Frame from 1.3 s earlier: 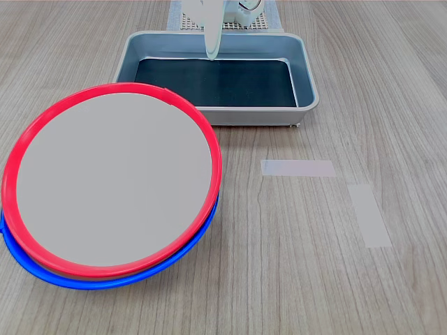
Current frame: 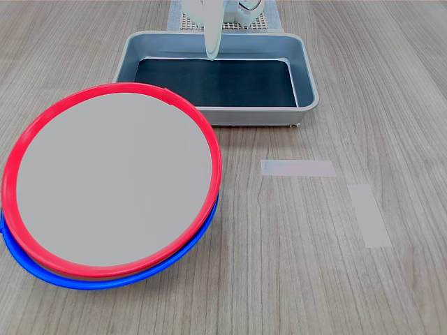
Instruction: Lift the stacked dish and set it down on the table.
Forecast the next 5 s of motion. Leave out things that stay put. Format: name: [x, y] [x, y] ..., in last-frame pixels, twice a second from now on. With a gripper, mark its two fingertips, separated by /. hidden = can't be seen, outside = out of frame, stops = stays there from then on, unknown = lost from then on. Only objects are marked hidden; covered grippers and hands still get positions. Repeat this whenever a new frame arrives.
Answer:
red-rimmed white dish: [112, 181] [112, 181] [112, 181] [112, 181] [112, 181] [100, 195] [123, 142] [254, 162] [356, 180] [341, 189] [327, 184]
blue-rimmed white dish: [110, 202] [110, 202] [110, 202] [110, 202] [110, 202] [106, 211] stops
white robot gripper: [212, 59]/[211, 54] [202, 49]/[201, 43] [192, 38]/[191, 32] [165, 66]/[159, 65] [133, 105]/[121, 110] [120, 124]/[111, 131] [138, 74]/[131, 79] [224, 95]/[226, 99] [291, 115]/[302, 120] [282, 130]/[294, 136] [263, 133]/[281, 142]

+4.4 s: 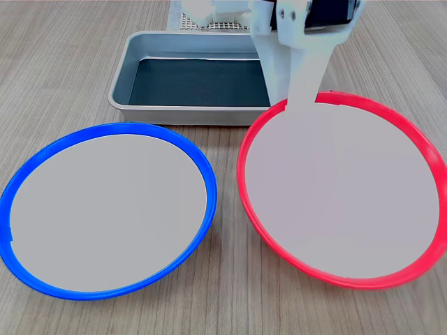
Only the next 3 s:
red-rimmed white dish: [344, 190] [330, 185] [323, 183] stops
white robot gripper: [286, 130]/[296, 135] [267, 132]/[283, 141] [247, 101]/[262, 108] outside outside outside [210, 59]/[209, 54]

